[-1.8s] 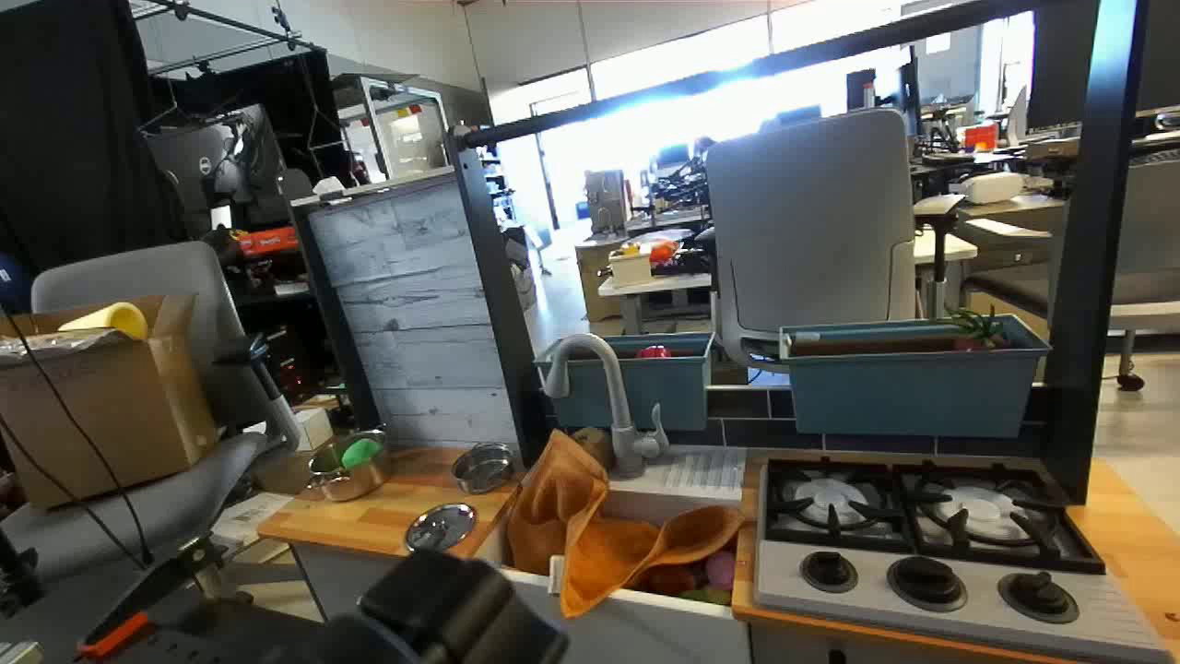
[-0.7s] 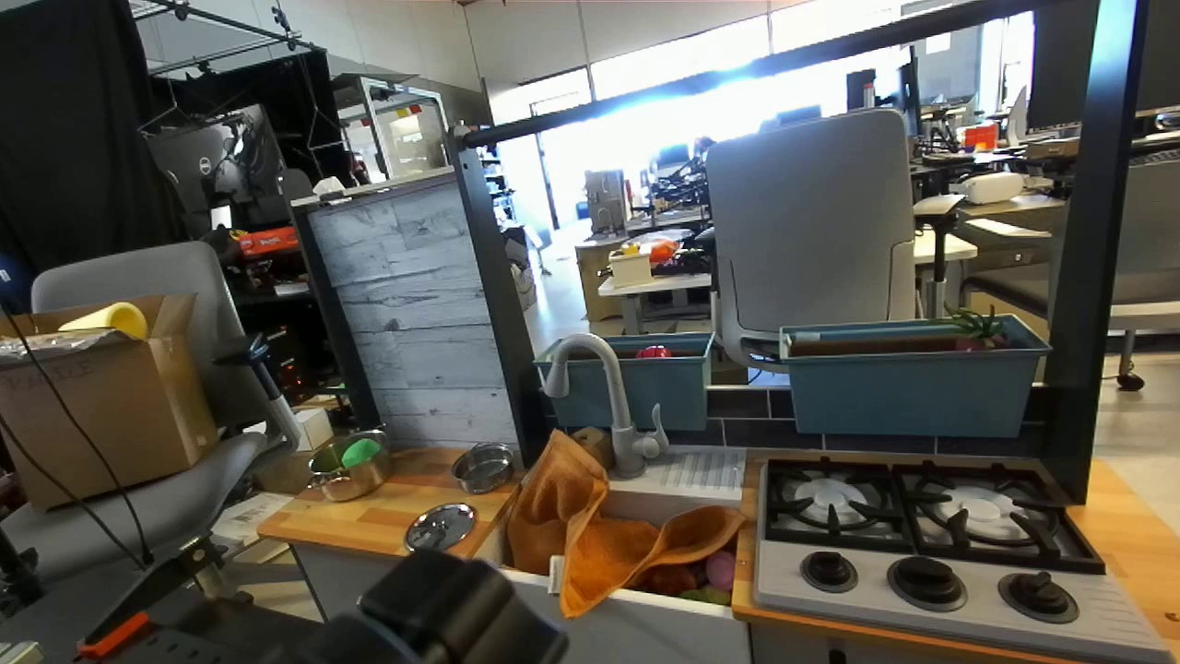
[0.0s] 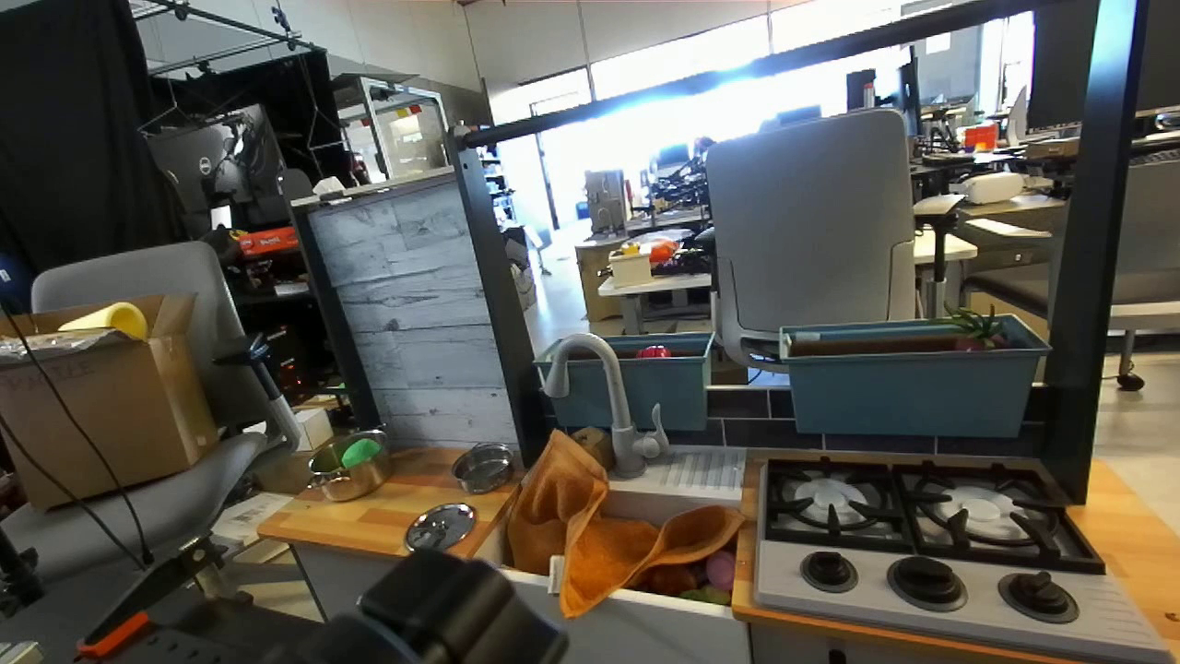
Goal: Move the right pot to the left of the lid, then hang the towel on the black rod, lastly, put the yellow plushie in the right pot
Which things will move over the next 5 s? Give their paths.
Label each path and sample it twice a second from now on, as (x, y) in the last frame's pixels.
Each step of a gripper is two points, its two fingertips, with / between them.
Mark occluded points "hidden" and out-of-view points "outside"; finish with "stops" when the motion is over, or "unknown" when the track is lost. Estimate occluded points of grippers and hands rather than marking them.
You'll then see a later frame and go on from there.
gripper: outside outside outside (44, 128)/outside (259, 158)/(180, 177) (398, 200)/(326, 218) (437, 269)/(377, 279) (429, 348)/(374, 353) (445, 379)/(393, 384) (486, 419)/(437, 425) (488, 446)/(440, 453)

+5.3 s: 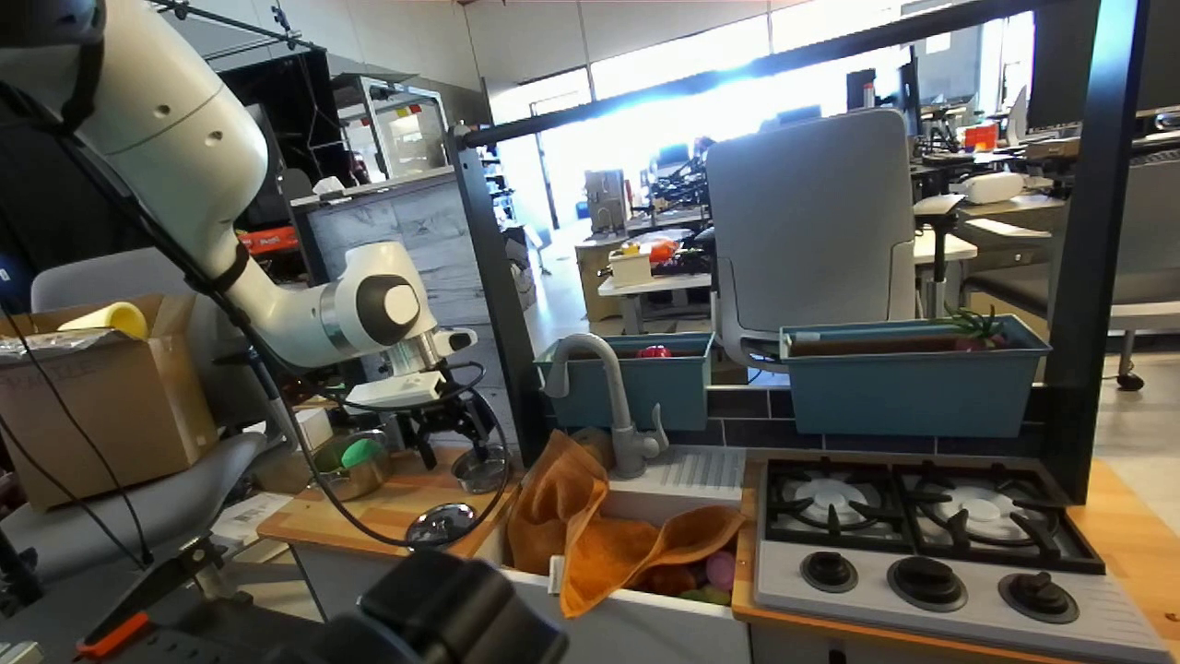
small shallow steel pot: (485, 467) (485, 467) (489, 467) (490, 468) (493, 467) (500, 467) (503, 467) (500, 461) (445, 461) (342, 461) (325, 448)
gripper: (484, 458)/(436, 466) (487, 473)/(445, 481) (480, 478)/(464, 482) (471, 478)/(468, 479) (475, 480)/(472, 482) (488, 482)/(485, 484) (488, 482)/(485, 484) (492, 475)/(489, 478) (433, 476)/(429, 478) (299, 484)/(294, 485) (287, 463)/(282, 464)

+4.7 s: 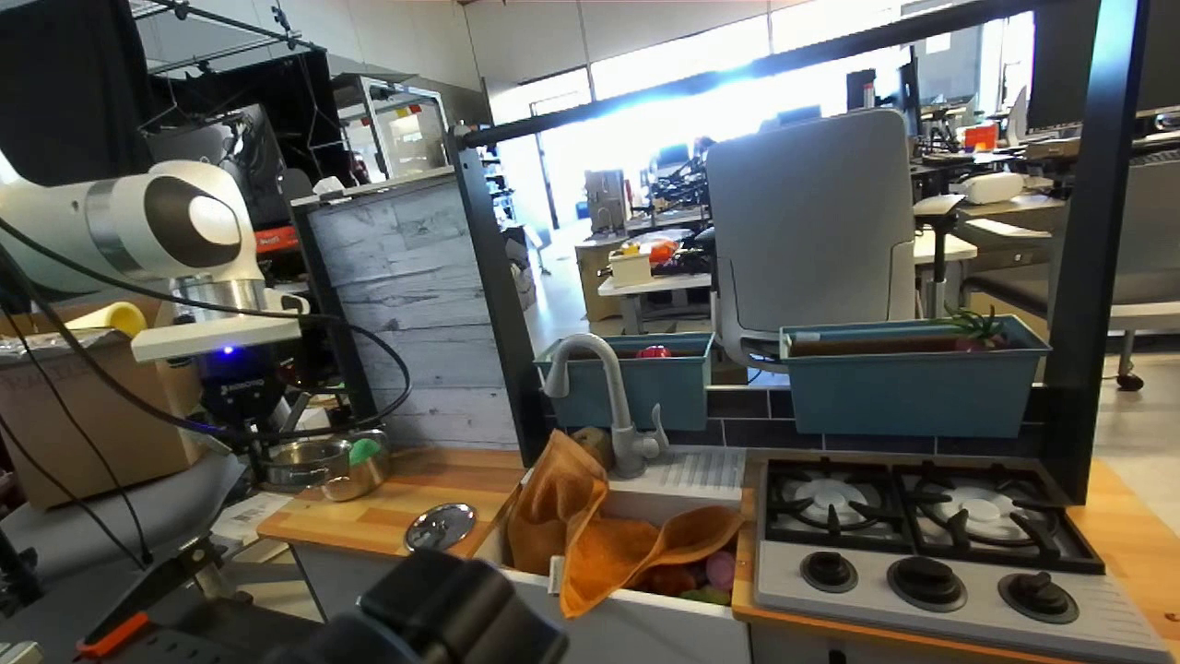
small shallow steel pot: (304, 461) (342, 437) (371, 428) (400, 421) (399, 459) (385, 487) (371, 513) stops
gripper: (273, 477)/(268, 479) (310, 454)/(305, 456) (334, 434)/(330, 437) (379, 437)/(375, 440) (385, 484)/(382, 487) (360, 521)/(357, 524) (346, 538)/(343, 541) (347, 539)/(343, 542) (355, 528)/(335, 545) (369, 498)/(321, 538) (356, 457)/(300, 503)

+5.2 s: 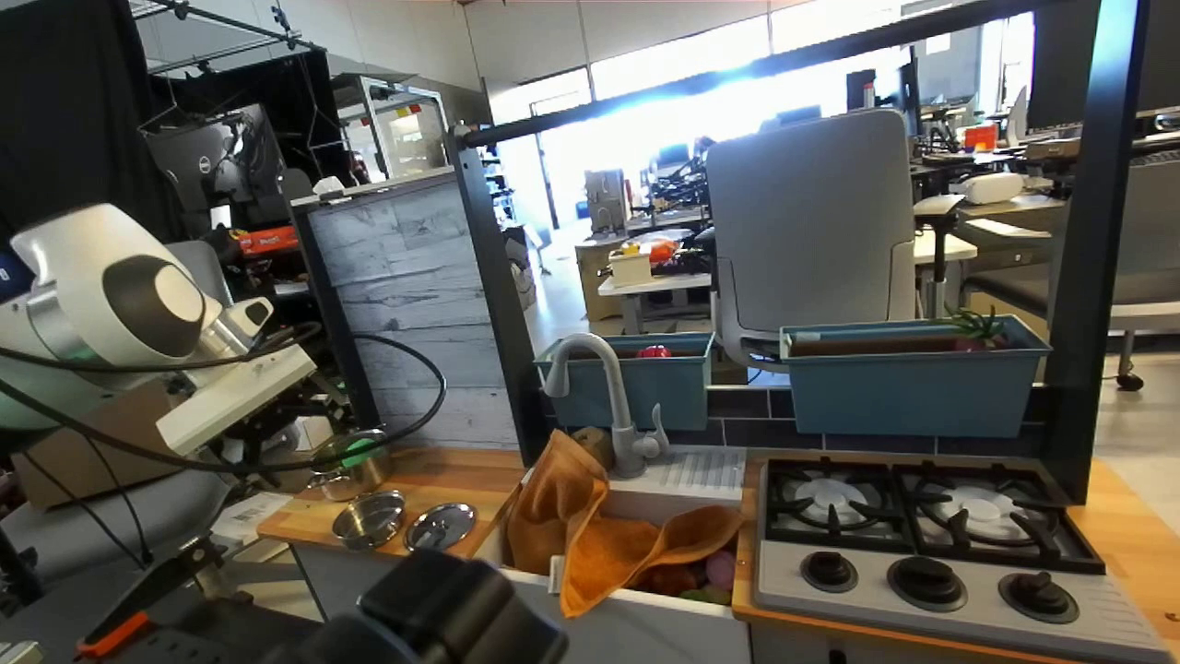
gripper: (341, 432)/(281, 480) (311, 367)/(237, 415) (283, 301)/(206, 344) (272, 305)/(193, 343) (282, 228)/(208, 254) (350, 225)/(285, 243) (470, 281)/(415, 302) (584, 359)/(523, 379) (646, 413)/(576, 422) (630, 437)/(567, 443) (578, 446)/(523, 451)

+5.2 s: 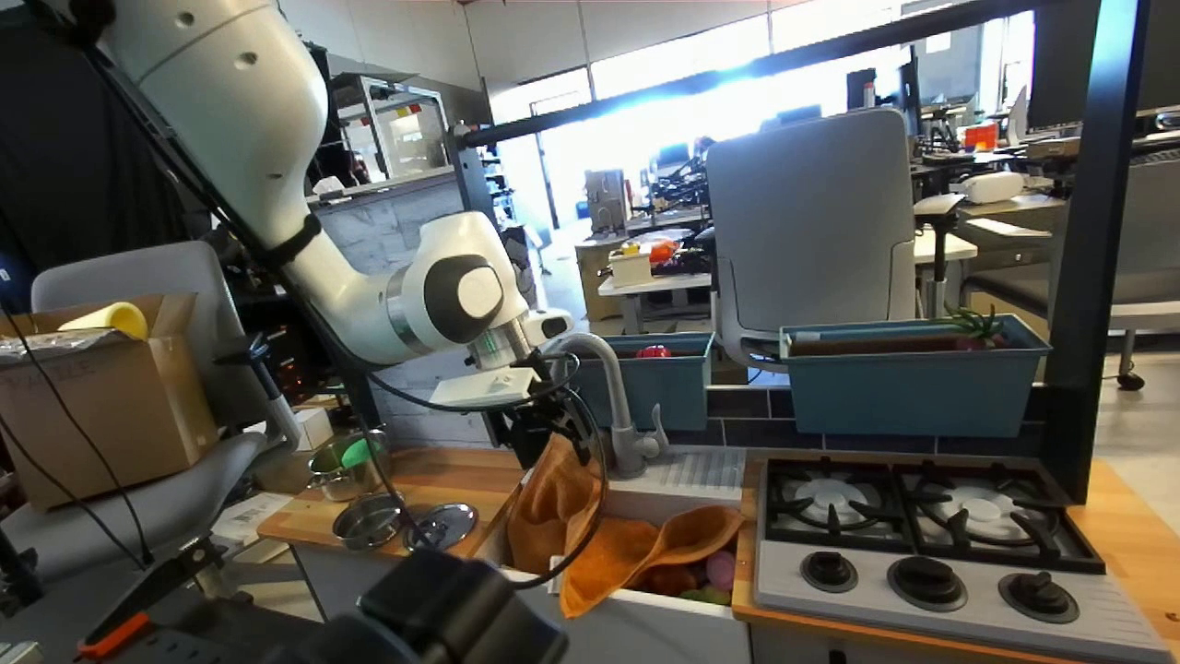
gripper: (584, 460)/(530, 464) (630, 479)/(577, 485) (621, 496)/(583, 500) (597, 503)/(590, 504) (595, 503)/(593, 503) (596, 504)/(594, 505) (596, 504)/(594, 505) (596, 504)/(594, 505) (596, 504)/(594, 505) (590, 502)/(588, 502) (553, 446)/(551, 446)

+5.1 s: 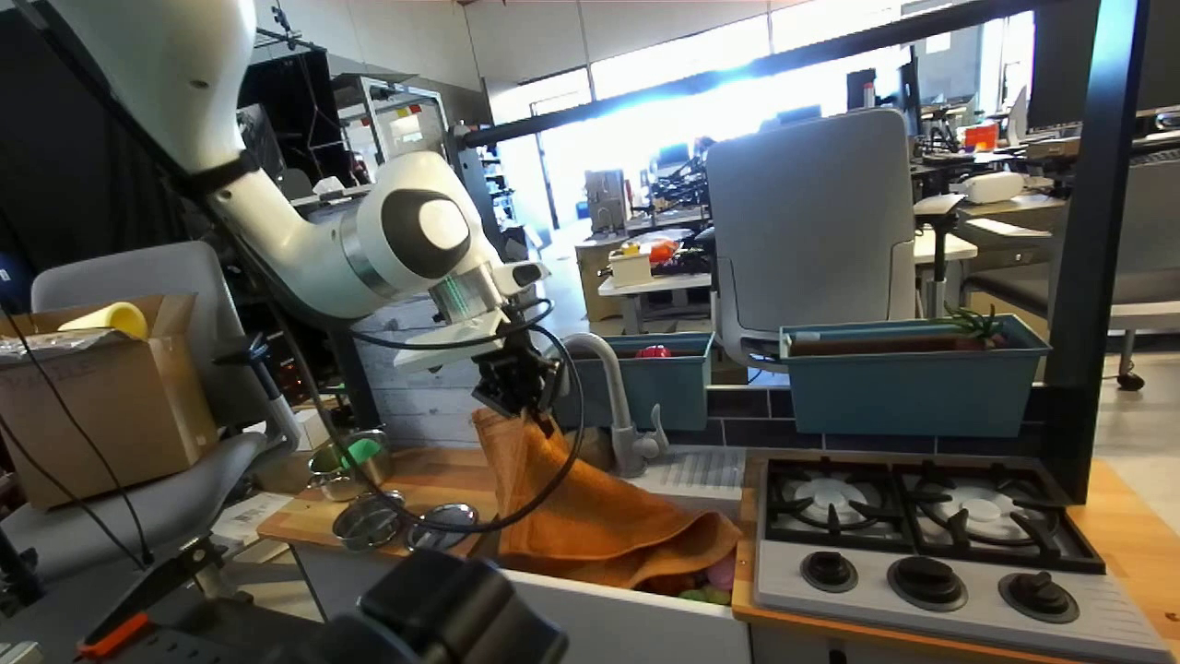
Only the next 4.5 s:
orange towel: (586, 511) (563, 393) (566, 237) (582, 121) (616, 55) (655, 7) (643, 65) (618, 149) (591, 192) (594, 160)
gripper: (549, 436)/(547, 437) (551, 313)/(549, 313) (555, 119)/(553, 120) outside outside outside outside (598, 70)/(596, 69) (585, 101)/(583, 102) (577, 52)/(574, 53)

